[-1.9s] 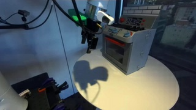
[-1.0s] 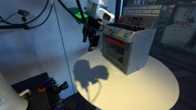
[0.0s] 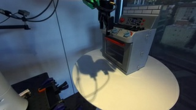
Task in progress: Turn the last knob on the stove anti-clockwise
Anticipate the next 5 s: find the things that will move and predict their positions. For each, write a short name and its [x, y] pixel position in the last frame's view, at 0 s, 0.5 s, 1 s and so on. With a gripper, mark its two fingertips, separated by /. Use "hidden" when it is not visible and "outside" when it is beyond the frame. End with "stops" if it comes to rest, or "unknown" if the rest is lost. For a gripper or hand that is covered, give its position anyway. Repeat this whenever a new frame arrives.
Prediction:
gripper: [107, 35]/[102, 29] [118, 34]/[114, 28] [121, 36]/[117, 29] [122, 35]/[118, 29] [124, 36]/[120, 29] [126, 36]/[121, 29] [125, 35]/[122, 28] [125, 34]/[123, 26] [126, 34]/[124, 25] stops

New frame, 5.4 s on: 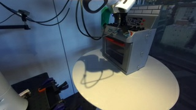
gripper: [127, 34]/[125, 25] [127, 34]/[126, 25] [128, 34]/[127, 26] [129, 35]/[128, 31] [129, 35]/[128, 31] [129, 35]/[128, 31] [129, 34]/[128, 32] [130, 34]/[128, 32] [130, 34]/[128, 32] [132, 34]/[128, 30] [129, 33]/[122, 29]

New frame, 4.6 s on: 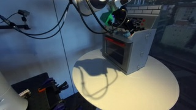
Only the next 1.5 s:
gripper: [132, 34]/[127, 30] [127, 33]/[120, 29] [118, 33]/[112, 29] [110, 32]/[105, 29]

